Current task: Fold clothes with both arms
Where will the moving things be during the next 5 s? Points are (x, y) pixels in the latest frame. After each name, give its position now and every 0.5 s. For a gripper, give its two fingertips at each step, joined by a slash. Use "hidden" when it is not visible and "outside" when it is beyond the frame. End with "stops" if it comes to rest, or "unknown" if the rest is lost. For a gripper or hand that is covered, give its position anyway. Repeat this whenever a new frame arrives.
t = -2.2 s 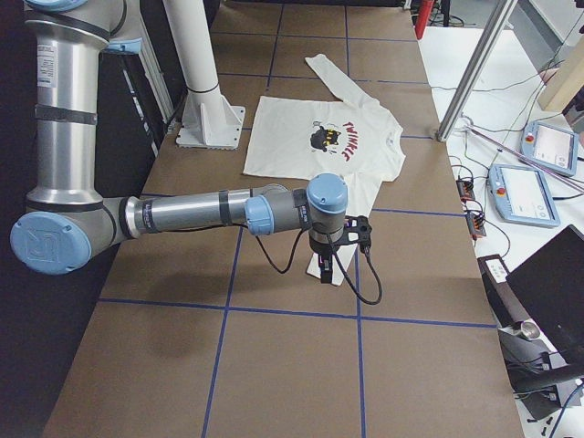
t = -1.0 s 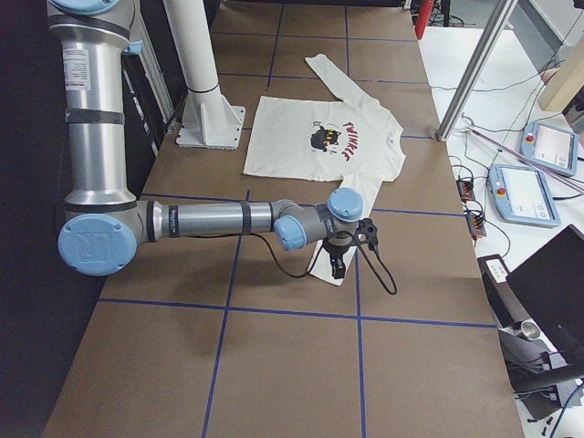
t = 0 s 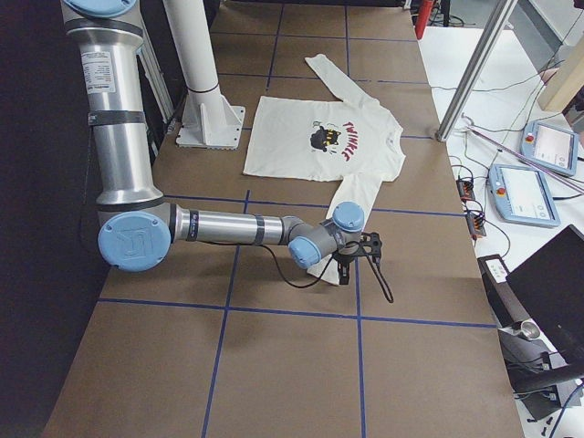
robot's left gripper: outside outside/(329, 0) outside/(328, 0) outside/(329, 0) outside/(328, 1) outside/(327, 2) (330, 17)/(328, 21) (328, 43)/(328, 50) (324, 50)/(324, 57) (321, 56)/(320, 61) (317, 59)/(317, 60)
robot's right gripper: (341, 258)/(342, 281) (340, 270)/(341, 291) (341, 279)/(341, 280) (348, 220)/(348, 220) (354, 124)/(354, 125) (347, 92)/(347, 93) (349, 80)/(346, 90) (357, 100)/(348, 119) (353, 123)/(345, 144) stops

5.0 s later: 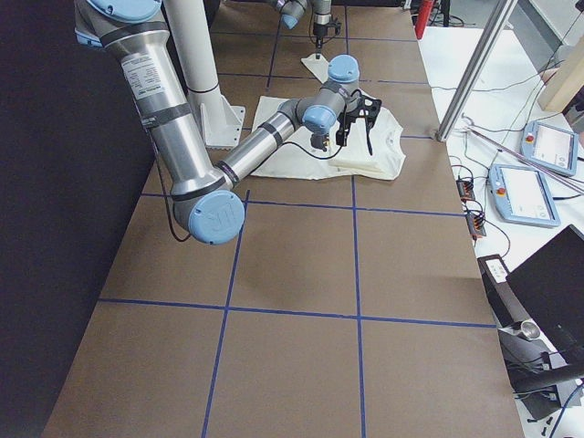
robot's left gripper: (317, 59)/(317, 60) (322, 60)/(322, 60) (343, 79)/(343, 79) (347, 134)/(347, 134) (343, 142)/(345, 145) (341, 107)/(345, 110) (342, 84)/(344, 87) (343, 85)/(346, 88) (343, 85)/(346, 87) (343, 84)/(346, 87) (329, 81)/(334, 84)
robot's right gripper: (353, 123)/(345, 145) (353, 130)/(344, 152) (353, 152)/(346, 176) (352, 163)/(346, 187) (350, 164)/(344, 188) (333, 157)/(326, 178) (289, 145)/(278, 162) (260, 157)/(248, 170) (250, 165)/(241, 175) (246, 171)/(244, 174) (245, 171)/(245, 171)

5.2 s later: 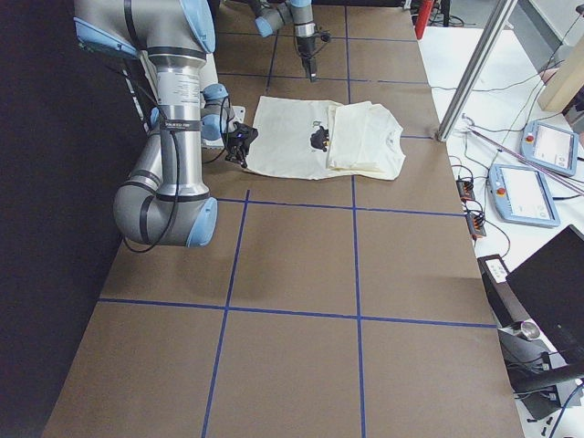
white long-sleeved printed shirt: (325, 139) (325, 139) (325, 139) (325, 139) (325, 139) (324, 138) (323, 137) (328, 137) (333, 138) (340, 138) (348, 138)
robot's left gripper: (309, 79)/(313, 83) (274, 87)/(278, 93) (264, 91)/(267, 98) (261, 94)/(263, 100) (260, 96)/(263, 101) (260, 98)/(261, 100) (260, 96)/(260, 96) (256, 78)/(256, 79) (292, 79)/(292, 80) (337, 83)/(337, 83) (361, 84)/(361, 85)
robot's right gripper: (246, 167)/(245, 167) (247, 164)/(247, 164) (247, 165)/(247, 165) (247, 165)/(247, 165) (247, 165)/(247, 165) (247, 164)/(247, 164) (247, 161)/(247, 162) (243, 146)/(243, 146) (277, 139)/(277, 139) (329, 149)/(329, 149) (365, 160)/(365, 160)

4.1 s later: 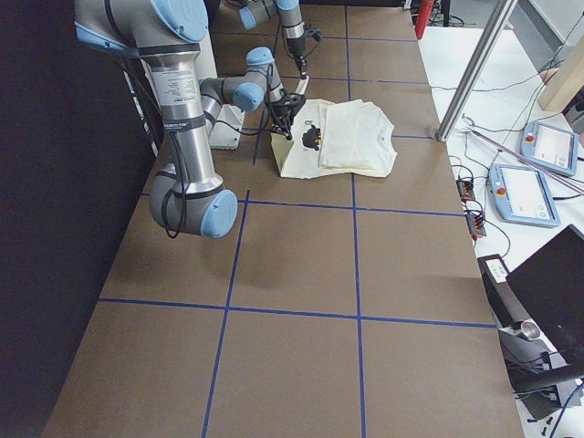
white long-sleeved printed shirt: (335, 138) (342, 138) (350, 139) (353, 139) (353, 139) (353, 139) (353, 139) (353, 139) (353, 139) (353, 139) (331, 144)
robot's left gripper: (304, 80)/(305, 80) (346, 83)/(346, 83) (364, 87)/(364, 87) (368, 95)/(369, 95) (370, 92)/(372, 95) (374, 82)/(377, 85) (368, 73)/(371, 75) stops
robot's right gripper: (291, 140)/(291, 140) (342, 152)/(341, 153) (369, 162)/(368, 162) (375, 166)/(375, 166) (377, 155)/(374, 161) (359, 153)/(354, 163) (331, 161)/(322, 171) (319, 167)/(310, 176) (314, 169)/(306, 178) (310, 171)/(309, 173) (306, 167)/(306, 167)

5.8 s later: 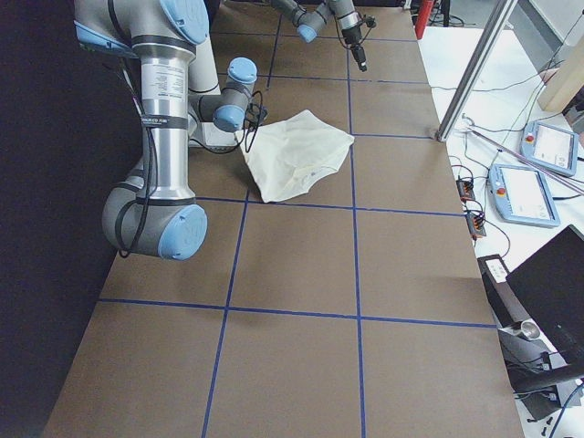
white long-sleeved printed shirt: (294, 154) (278, 157) stops
robot's left gripper: (362, 71)/(364, 73) (338, 80)/(341, 80) (299, 101)/(304, 104) (291, 112)/(295, 117) (293, 115)/(297, 119) (300, 114)/(300, 114) (312, 104)/(312, 104) (300, 108)/(304, 113) (298, 110)/(302, 116) stops
robot's right gripper: (234, 131)/(234, 131) (228, 130)/(220, 139) (280, 126)/(265, 143) (296, 130)/(281, 148) (297, 134)/(282, 151) stops

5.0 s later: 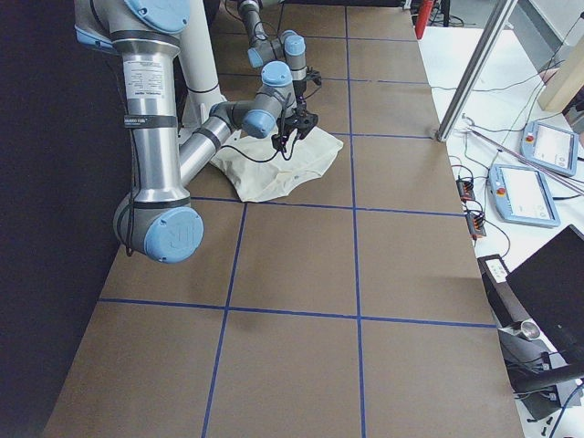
white long-sleeved printed shirt: (276, 157) (276, 157) (296, 147) (308, 143) (317, 140) (326, 138) stops
robot's left gripper: (298, 114)/(300, 118) (299, 116)/(299, 116) (324, 105)/(324, 105) (367, 109)/(367, 110) (372, 105)/(375, 108) (360, 97)/(363, 100) (358, 97)/(361, 100) (358, 97)/(361, 100) (357, 98)/(360, 100) (330, 94)/(333, 96) (288, 99)/(292, 102)
robot's right gripper: (300, 133)/(285, 151) (300, 134)/(285, 151) (301, 134)/(286, 152) (306, 133)/(292, 150) (305, 127)/(291, 143) (281, 136)/(269, 151) (277, 144)/(265, 157) (276, 148)/(267, 158) (272, 152)/(272, 152) (272, 144)/(272, 145) (272, 144)/(271, 145)

